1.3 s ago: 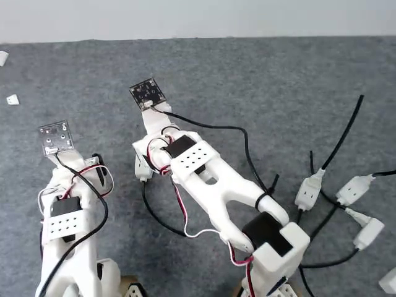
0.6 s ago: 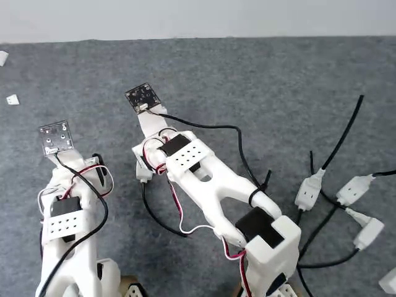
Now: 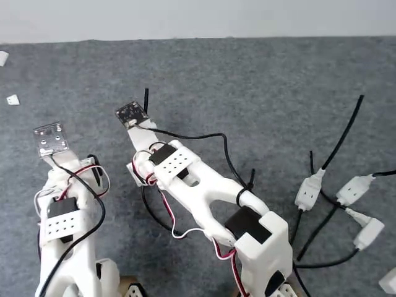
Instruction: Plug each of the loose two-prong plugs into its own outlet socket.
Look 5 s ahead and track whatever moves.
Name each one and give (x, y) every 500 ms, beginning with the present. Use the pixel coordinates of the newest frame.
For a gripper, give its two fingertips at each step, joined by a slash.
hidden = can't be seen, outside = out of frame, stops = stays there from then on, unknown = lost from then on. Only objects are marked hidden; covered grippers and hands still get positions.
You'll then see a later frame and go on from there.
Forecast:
white outlet socket with black cord: (142, 170) (142, 167) (140, 168) (208, 184) (277, 200) (345, 217) (355, 213) (365, 209) (373, 207) stops
white two-prong plug with black cord: (145, 139) (140, 133) (140, 131) hidden hidden hidden hidden hidden (373, 184) stops
left gripper: (75, 167)/(92, 155) (53, 170)/(64, 155) (49, 169)/(61, 153) (56, 168)/(69, 152) (62, 167)/(77, 152) (68, 166)/(84, 152) (74, 170)/(98, 158) (80, 174)/(112, 164) (86, 180)/(124, 172) (93, 194)/(129, 188) (98, 204)/(119, 199)
right gripper: (138, 156)/(152, 149) (134, 152)/(148, 145) (133, 149)/(147, 142) (207, 163)/(220, 161) (281, 176)/(294, 180) (355, 189)/(368, 199) (345, 193)/(360, 201) (335, 196)/(352, 203) (324, 202)/(342, 207) (308, 214)/(324, 217) (318, 225)/(330, 229)

